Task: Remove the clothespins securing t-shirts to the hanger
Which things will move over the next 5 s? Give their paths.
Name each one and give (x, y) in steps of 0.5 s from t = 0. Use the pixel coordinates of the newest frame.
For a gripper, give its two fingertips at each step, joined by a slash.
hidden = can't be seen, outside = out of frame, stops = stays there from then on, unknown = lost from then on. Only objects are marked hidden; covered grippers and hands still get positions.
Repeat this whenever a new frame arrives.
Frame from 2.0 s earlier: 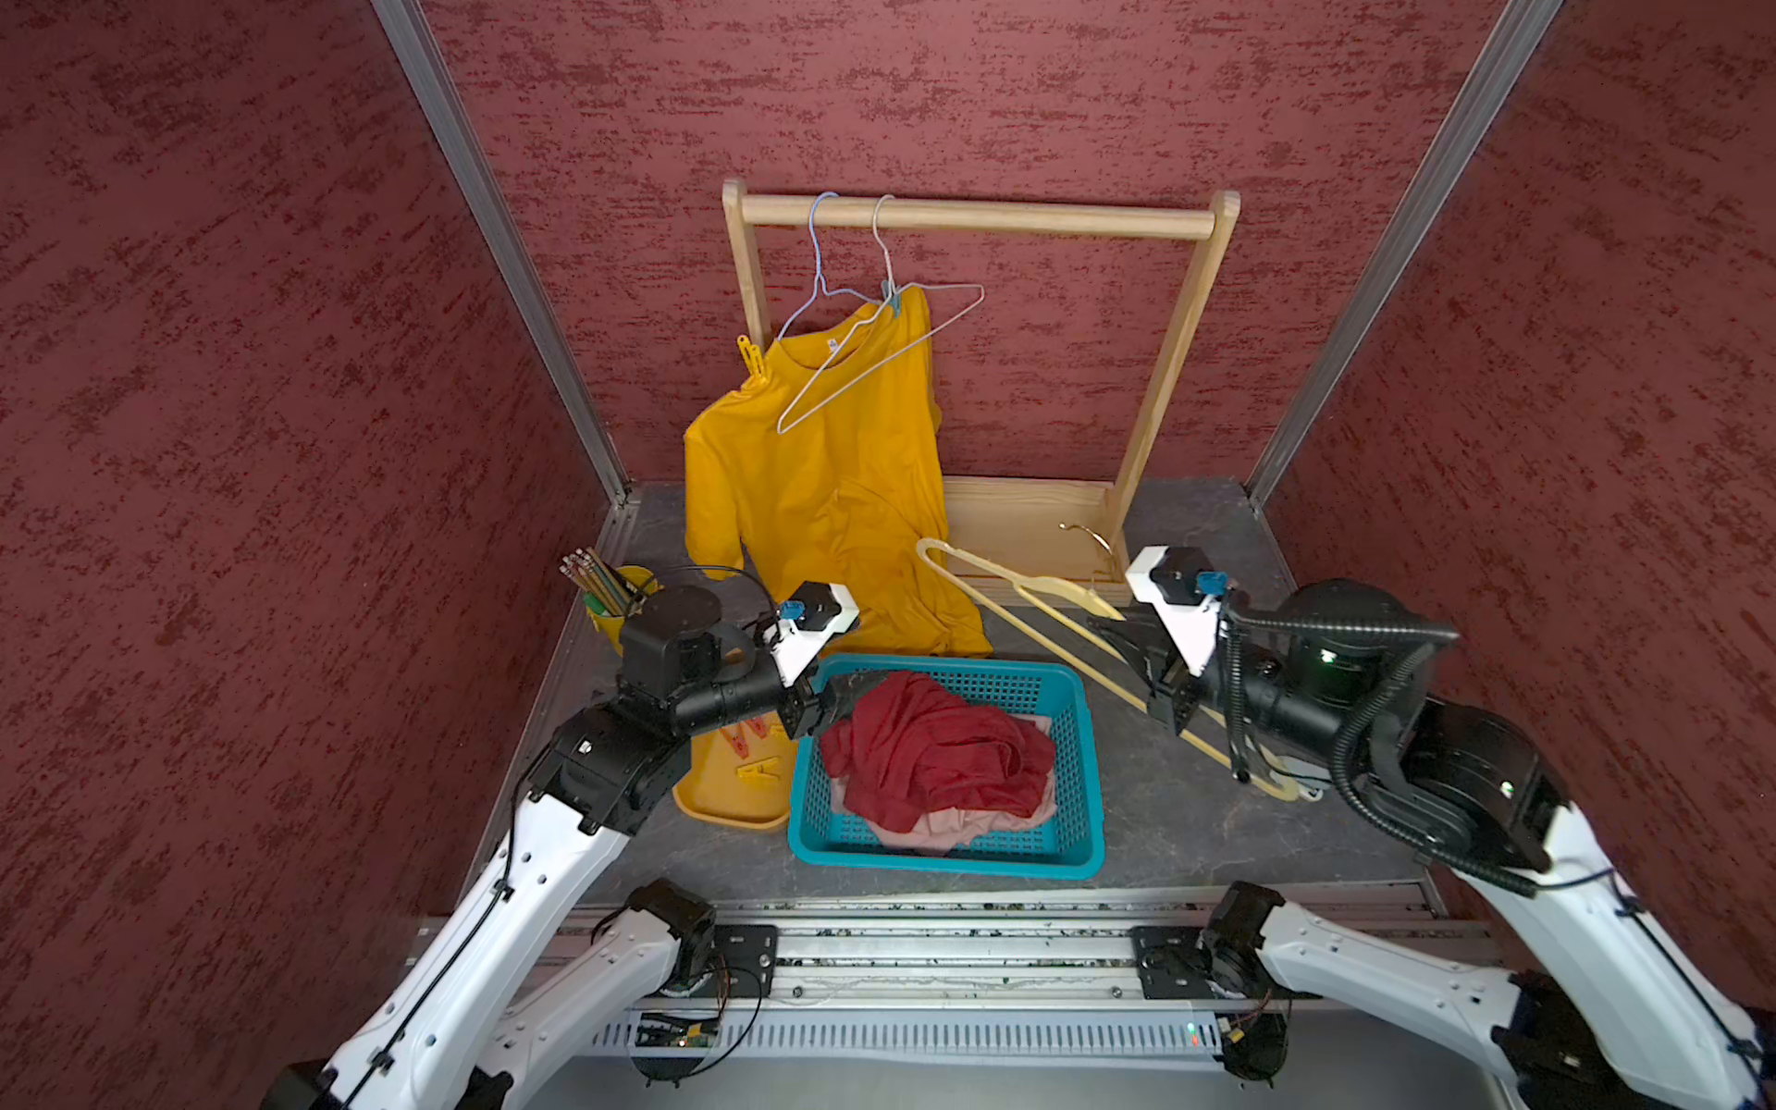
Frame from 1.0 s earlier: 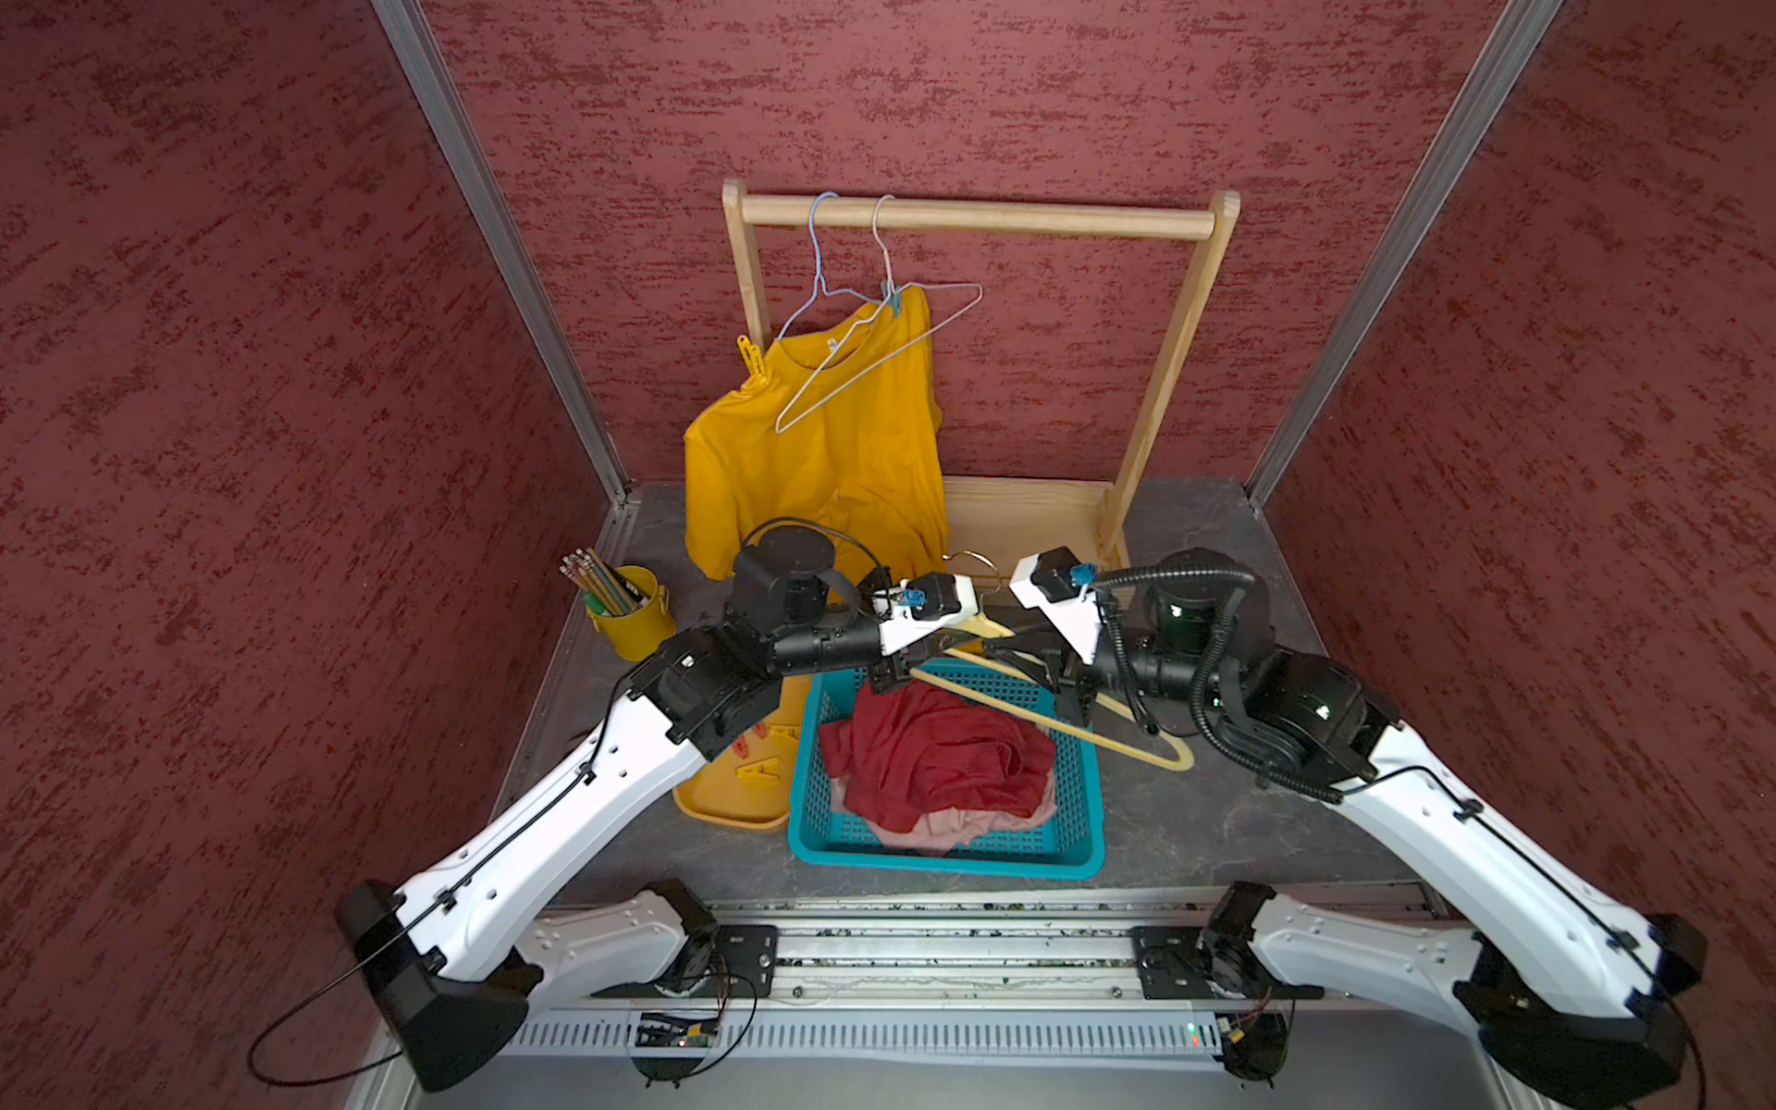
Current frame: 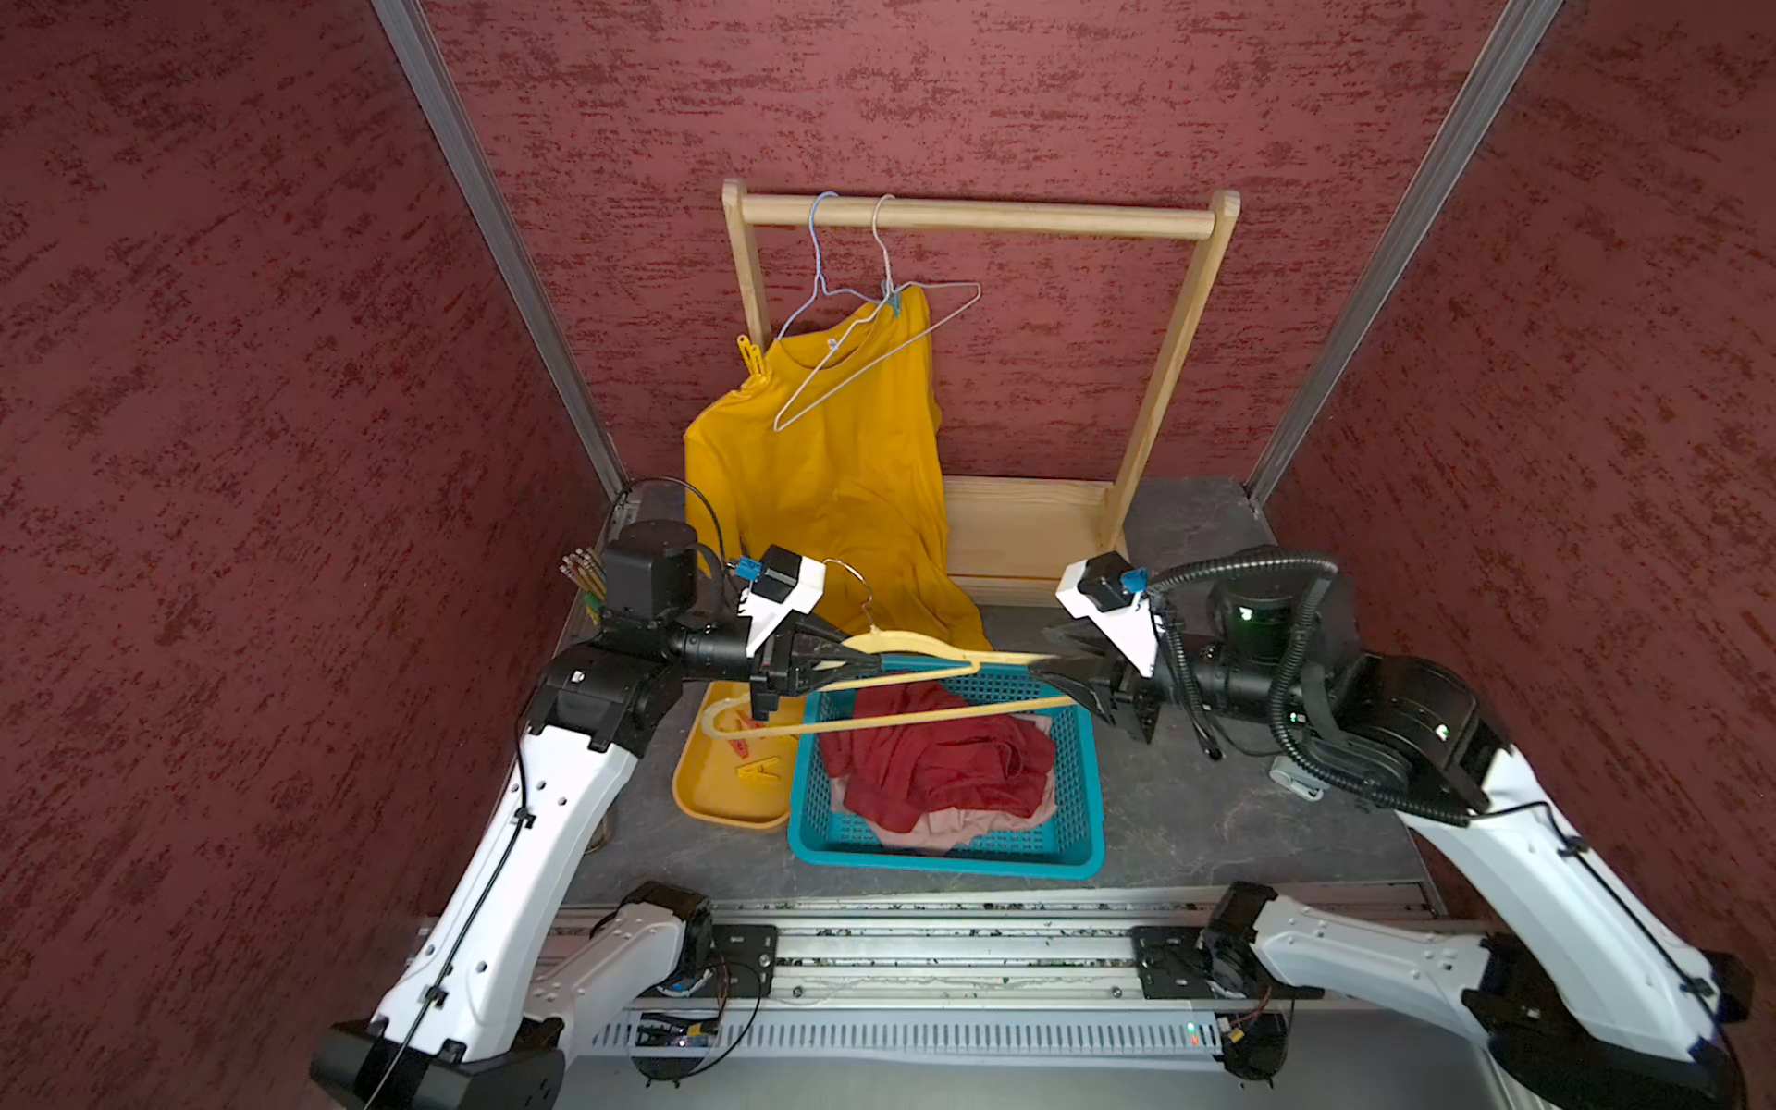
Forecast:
tan plastic hanger: (894, 677) (896, 680) (940, 646) (1050, 583) (1094, 479) (1132, 358) (1134, 347) stops
robot's left gripper: (878, 657)/(878, 659) (872, 657)/(871, 660) (868, 623)/(869, 678) (811, 571)/(859, 644) (793, 579)/(848, 645) (800, 588)/(852, 655) (806, 594)/(855, 662) (810, 601)/(857, 666) (810, 604)/(857, 670) (809, 605)/(857, 670) (746, 507)/(819, 556)
robot's right gripper: (1031, 668)/(1045, 634) (1036, 677)/(1044, 656) (1046, 677)/(1047, 675) (1135, 638)/(1137, 637) (1155, 534)/(1157, 533) (1188, 427)/(1191, 426) (1192, 402)/(1195, 402) (1179, 401)/(1182, 400) (1179, 383)/(1181, 383) (1169, 392)/(1186, 392) (1186, 393)/(1250, 393)

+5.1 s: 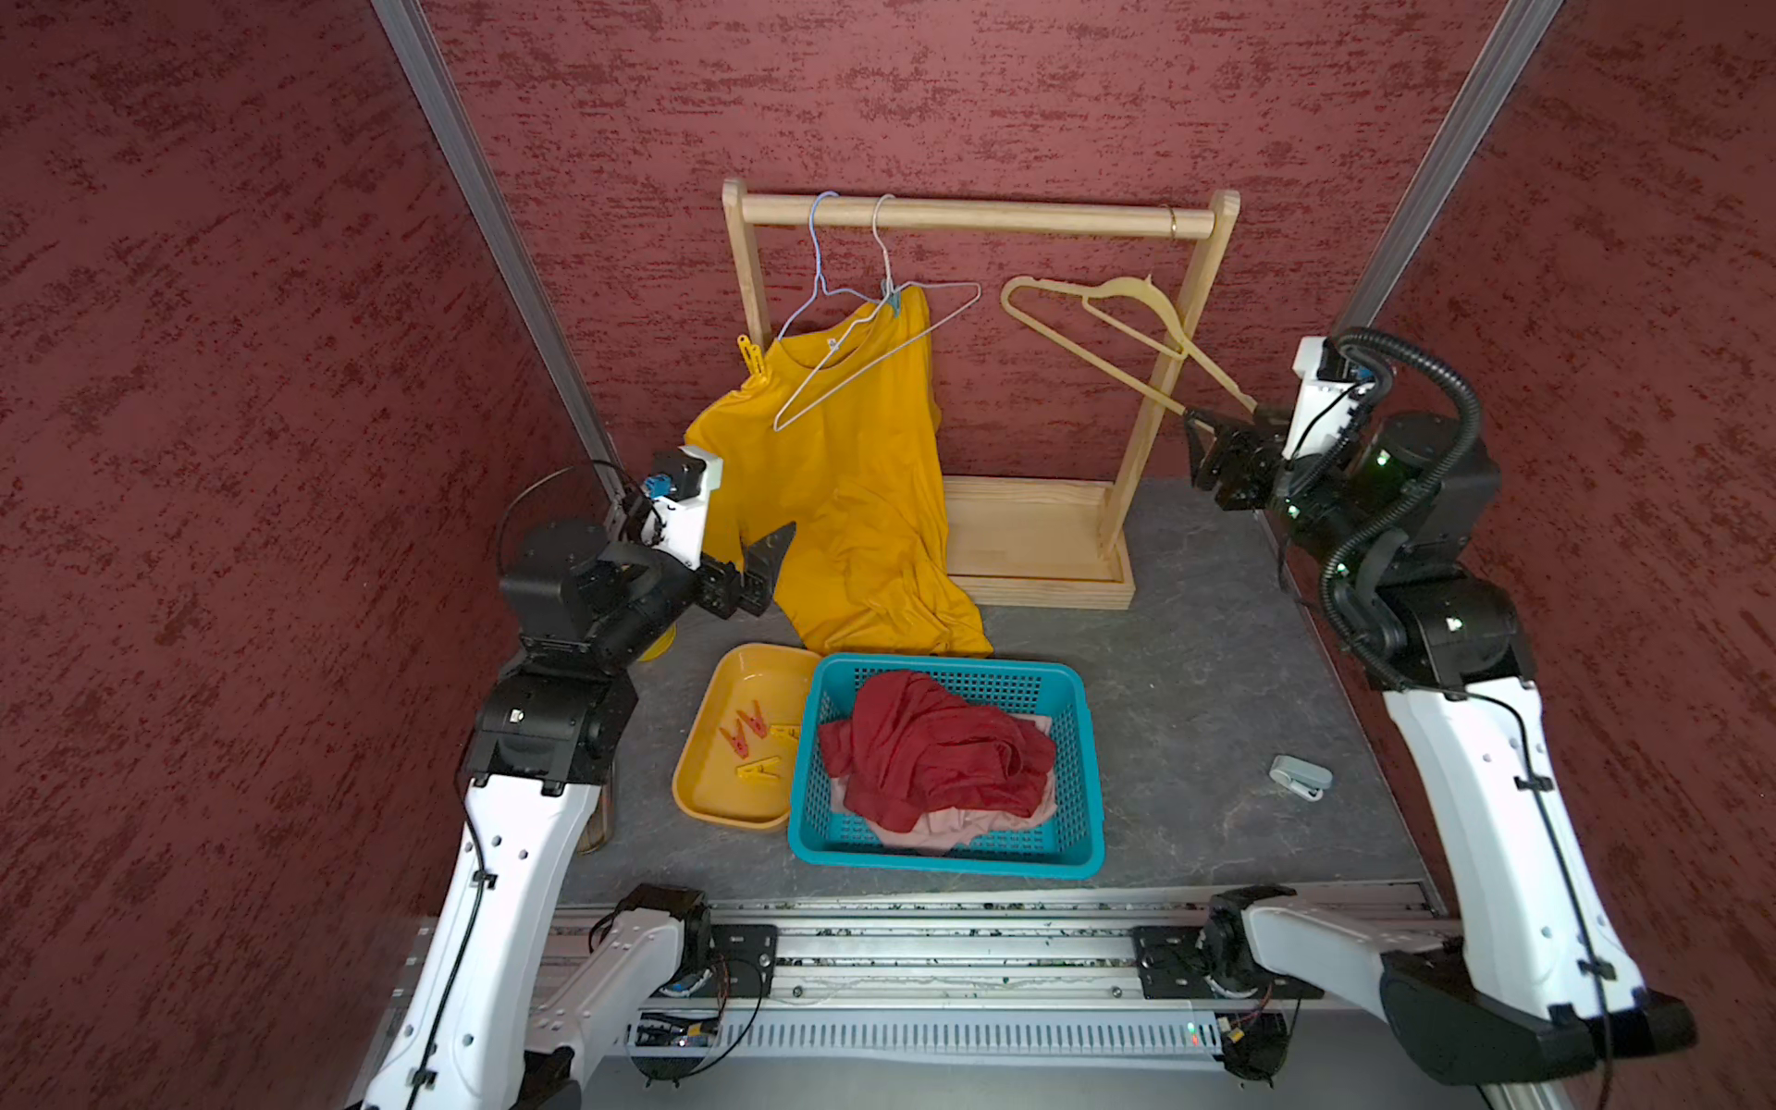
yellow t-shirt: (830, 483) (830, 483) (843, 480) (859, 478) (851, 480) (847, 482) (833, 472) (802, 477) (762, 492) (716, 445) (687, 347)
light blue hanger: (827, 316) (827, 316) (832, 315) (838, 314) (836, 316) (835, 319) (810, 292) (756, 305) (705, 327) (645, 263) (634, 163)
yellow clothespin: (752, 358) (752, 358) (759, 363) (768, 368) (764, 364) (766, 366) (741, 335) (683, 360) (635, 396) (561, 361) (527, 298)
blue clothespin: (896, 297) (896, 297) (901, 290) (907, 282) (903, 290) (899, 296) (874, 265) (806, 270) (758, 285) (692, 205) (692, 42)
robot's left gripper: (711, 487)/(792, 528) (628, 447)/(681, 457) (709, 409)/(737, 428) (735, 418)/(758, 436) (747, 411)/(754, 418) (756, 416)/(757, 416) (729, 388)/(730, 388) (679, 423)/(680, 424) (650, 468)/(650, 468) (582, 441)/(582, 441) (527, 358)/(528, 359)
robot's right gripper: (1193, 410)/(1258, 408) (1129, 539)/(1179, 522) (1109, 549)/(1153, 529) (1106, 544)/(1149, 525) (1100, 543)/(1143, 526) (1099, 542)/(1142, 525) (1104, 543)/(1146, 524) (1111, 545)/(1154, 525) (1117, 554)/(1160, 531) (1124, 564)/(1168, 538) (1132, 567)/(1176, 540)

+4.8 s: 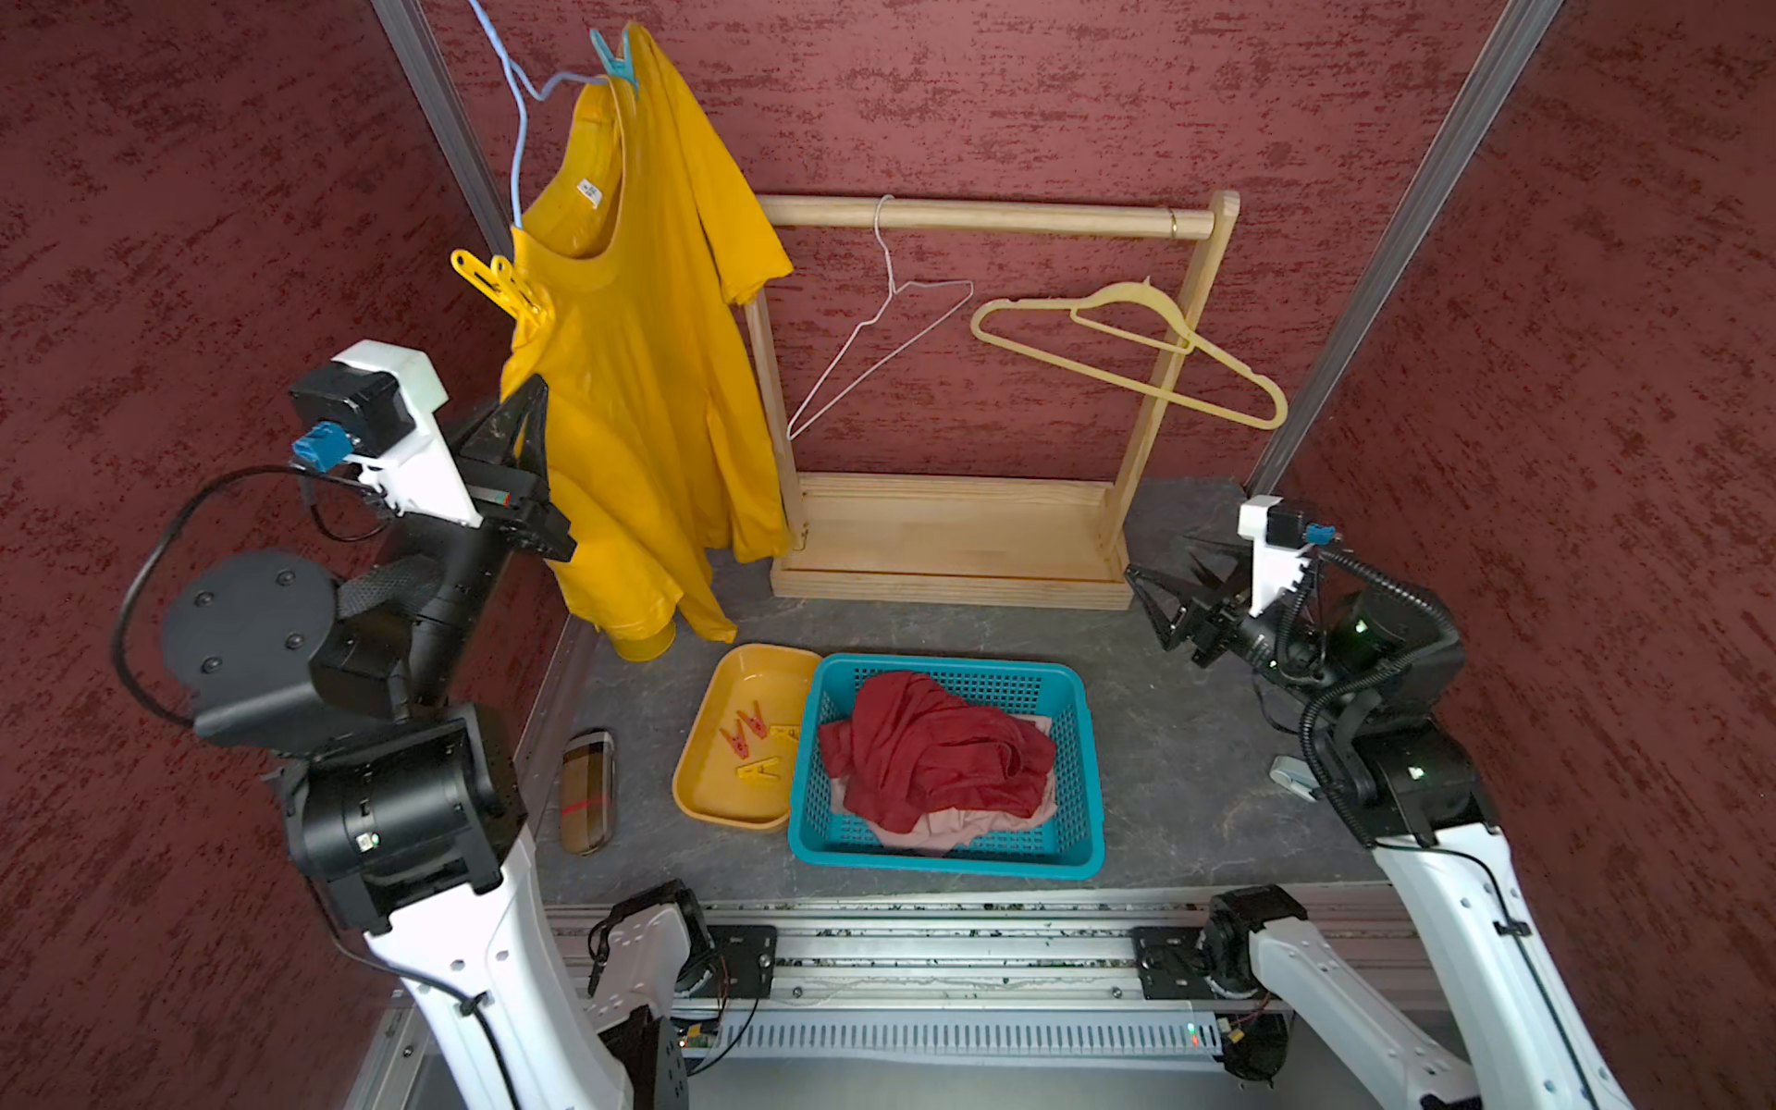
yellow t-shirt: (649, 347) (761, 347) (860, 422) (963, 534) (972, 576) (928, 558) (949, 625) (977, 667) (975, 676) stops
light blue hanger: (583, 166) (736, 156) (857, 209) (977, 294) (998, 365) (970, 329) (986, 437) (1016, 509) (1020, 520) (1014, 526) (1006, 534)
yellow clothespin: (499, 286) (581, 321) (686, 348) (813, 374) (847, 418) (779, 398) (825, 475) (881, 531) (899, 544) (897, 553) (887, 559)
blue clothespin: (613, 55) (850, 16) (994, 116) (1116, 283) (1135, 380) (1137, 341) (1140, 455) (1150, 530) (1138, 536) hidden hidden
robot's left gripper: (533, 379)/(534, 379) (578, 395)/(580, 395) (665, 464)/(666, 466) (772, 430)/(773, 431) (839, 486)/(839, 487) (734, 446)/(734, 447) (798, 540)/(798, 541) (848, 582)/(848, 583) (868, 592)/(868, 593) (866, 590)/(868, 605) (824, 565)/(842, 613)
robot's right gripper: (1129, 567)/(1173, 541) (1142, 565)/(1186, 536) (1157, 564)/(1202, 533) (1188, 571)/(1241, 530) (1224, 509)/(1283, 459) (1205, 476)/(1254, 418) (1237, 461)/(1290, 395) (1127, 461)/(1161, 425) (1028, 476)/(1058, 439) (1007, 462)/(1008, 460) (995, 471)/(997, 469)

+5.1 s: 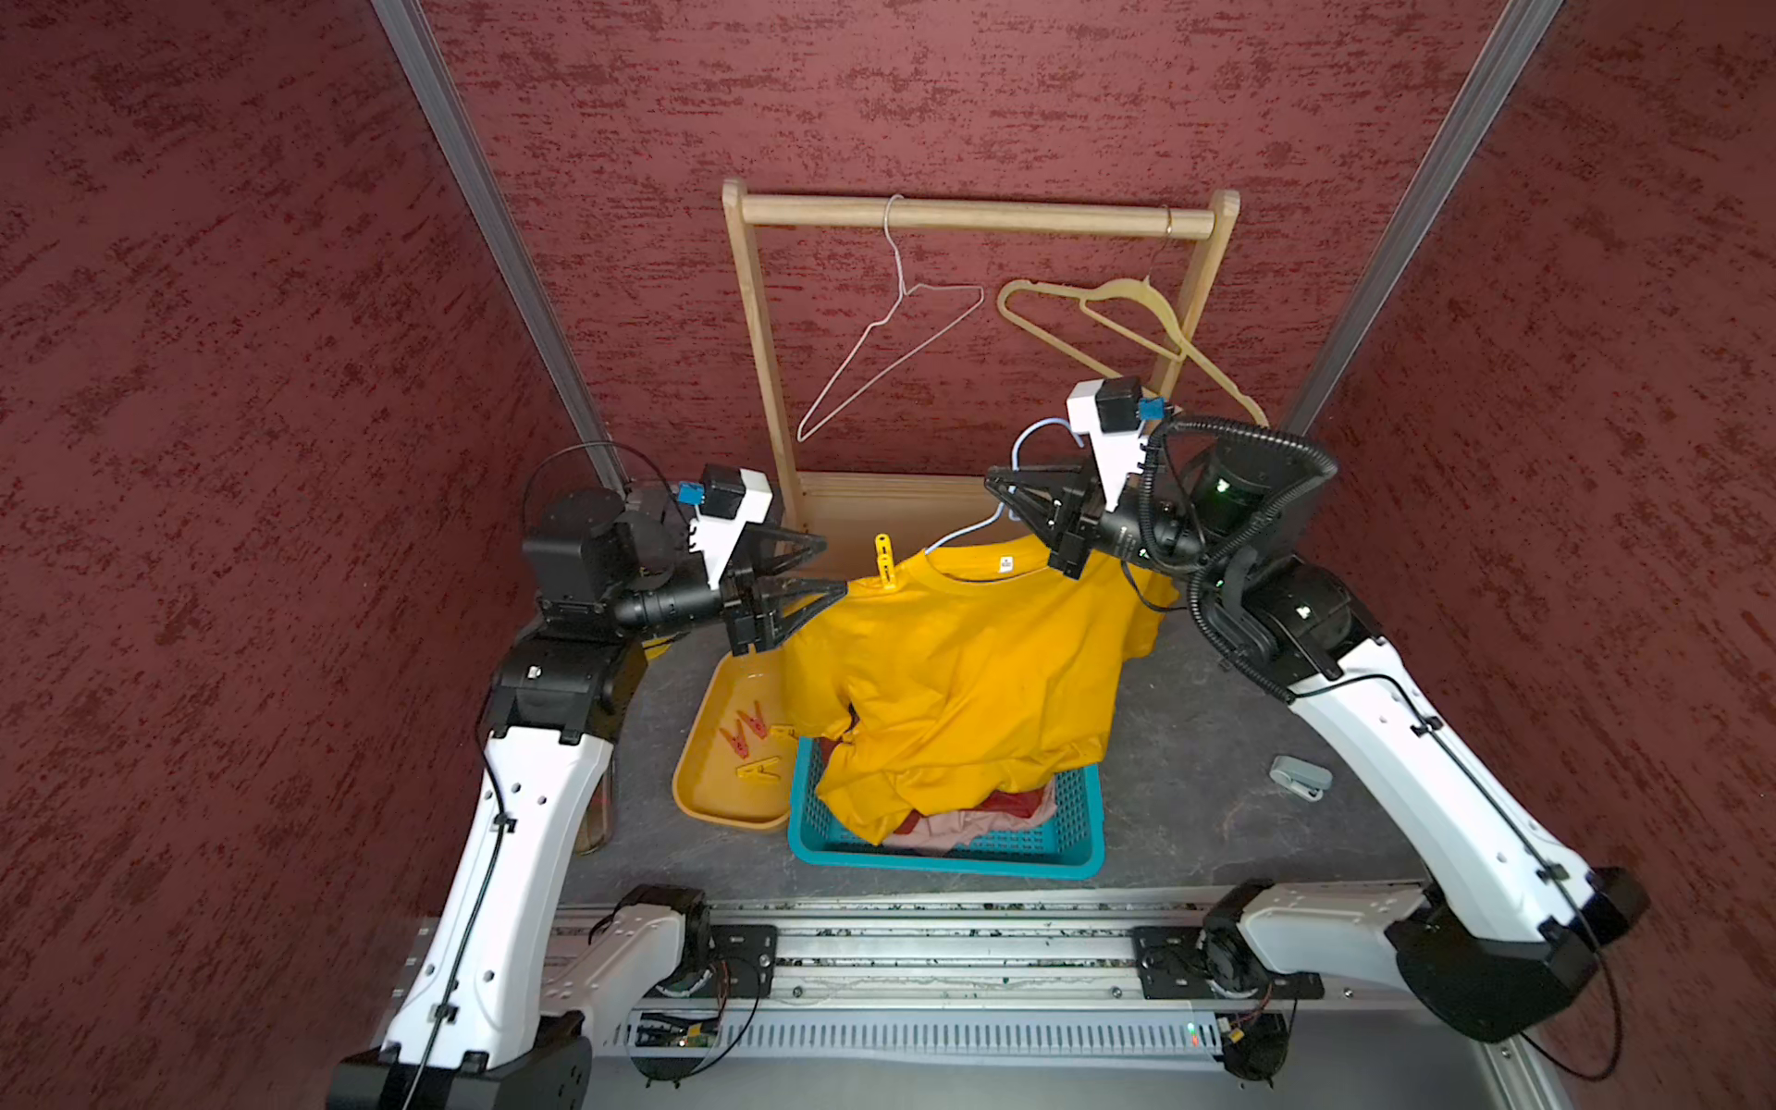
yellow t-shirt: (968, 683) (971, 688) (971, 688) (971, 688) (971, 688) (966, 691) (971, 688) (972, 688) (976, 684) (986, 685) (1004, 688)
yellow clothespin: (885, 561) (888, 564) (888, 566) (888, 567) (891, 588) (873, 586) (771, 593) (729, 699) (756, 732) stops
robot's left gripper: (827, 547)/(844, 588) (883, 552)/(895, 589) (886, 548)/(896, 580) (890, 550)/(895, 570) (887, 558)/(888, 563) (872, 553)/(872, 556) (750, 563)/(753, 565) (694, 656)/(720, 651) (685, 603)/(716, 601) (909, 507)/(935, 543) (1001, 538)/(1018, 576)

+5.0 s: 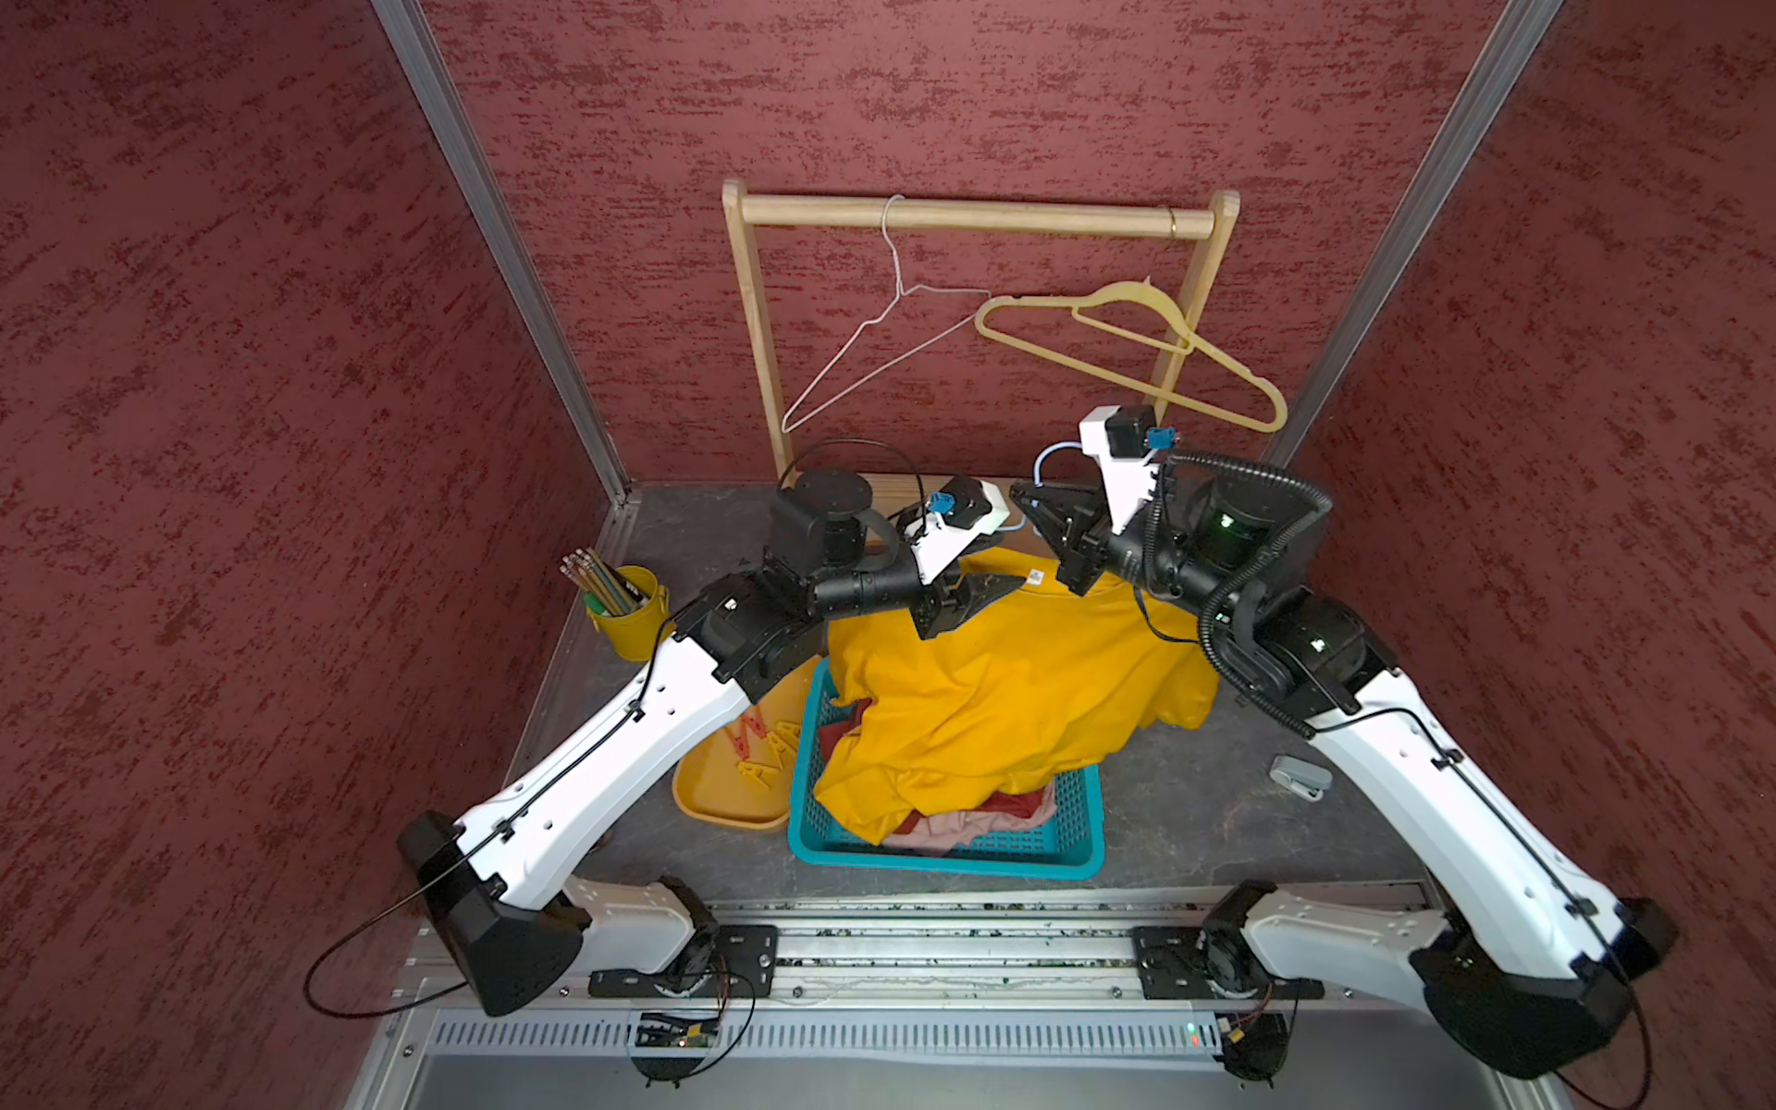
yellow t-shirt: (1005, 688) (1002, 691) (991, 697) (966, 690) (935, 688) (930, 702) (930, 708) (930, 710) (937, 722) stops
light blue hanger: (1030, 547) (1027, 549) (1013, 563) (963, 557) (899, 558) (895, 579) (898, 590) (901, 596) (911, 613) stops
blue clothespin: hidden hidden hidden hidden (1035, 542) (1028, 570) (1031, 587) (1037, 600) (1047, 626) stops
robot's left gripper: (1001, 537)/(1019, 577) (974, 538)/(993, 583) (970, 536)/(984, 570) (912, 564)/(912, 564) (852, 577)/(852, 577) (853, 597)/(853, 597) (857, 607)/(857, 608) (862, 614)/(862, 615) (876, 637)/(876, 637) stops
robot's right gripper: (1012, 491)/(1014, 489) (1009, 497)/(1011, 495) (990, 515)/(992, 513) (984, 537)/(1009, 495) (1037, 536)/(1071, 472) (986, 606)/(1002, 562) (1002, 606)/(1012, 574) (1016, 622)/(1032, 579) (1041, 645)/(1054, 589) (1040, 660)/(1048, 615) (1038, 644)/(1041, 620)

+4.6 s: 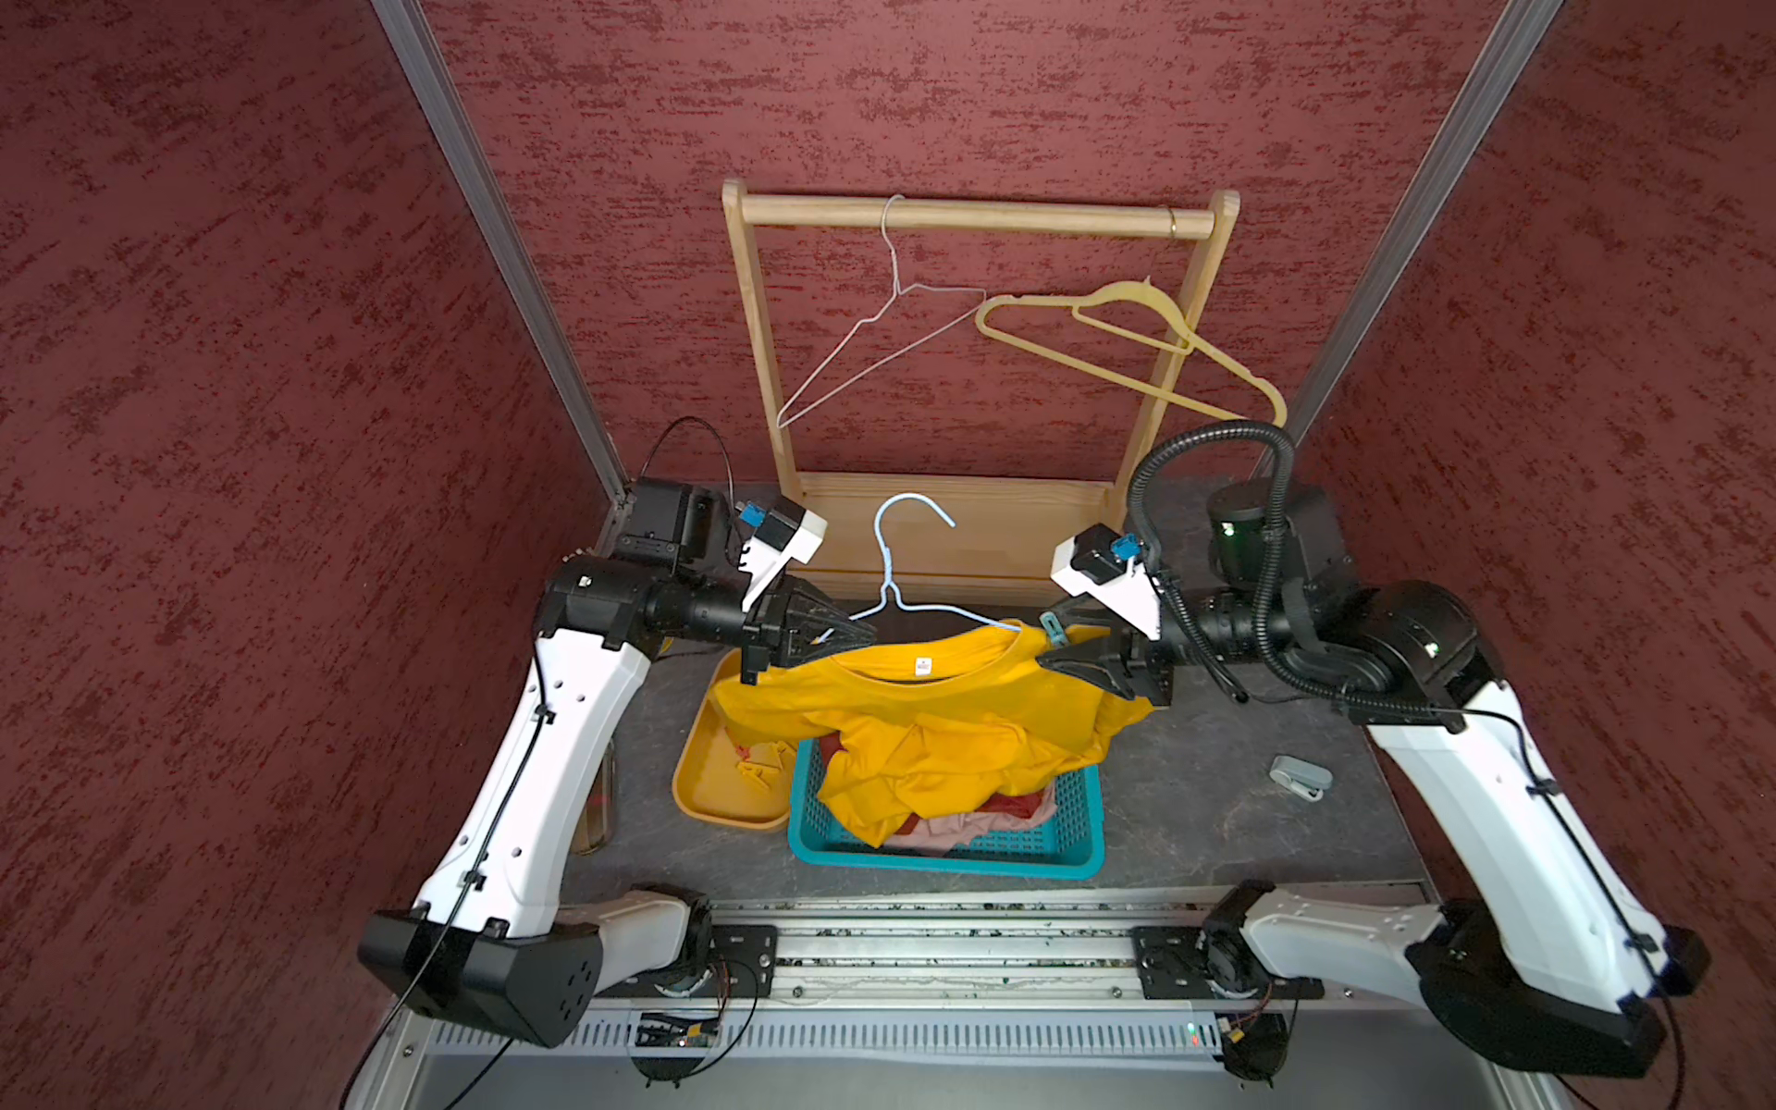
yellow t-shirt: (935, 724) (935, 724) (935, 724) (926, 713) (934, 719) (953, 744) (957, 751) stops
light blue hanger: (910, 610) (909, 608) (908, 605) (906, 596) (926, 612) (965, 653) (964, 676) (963, 699) stops
blue clothespin: (1055, 630) (1055, 631) (1055, 632) (1059, 587) (1080, 546) (1081, 551) (1058, 576) (1035, 601) (1007, 625) (972, 646) hidden
robot's left gripper: (872, 635)/(872, 635) (869, 633)/(869, 634) (869, 628)/(869, 628) (874, 607)/(874, 607) (878, 622)/(878, 622) (959, 678)/(959, 679) (925, 645)/(950, 671) (993, 607)/(1020, 646) (1019, 594)/(1033, 613) (1015, 595)/(1020, 601) (871, 585)/(878, 589)
robot's right gripper: (1041, 659)/(1048, 617) (1038, 640)/(1041, 621) (1029, 638)/(1033, 624) (1032, 582)/(1041, 573) (1069, 529)/(1080, 521) (1100, 521)/(1111, 514) (1062, 575)/(1072, 573) (1029, 593)/(1035, 596) (1025, 592)/(1031, 596) (1018, 590)/(1038, 602) (1057, 578)/(1081, 591)

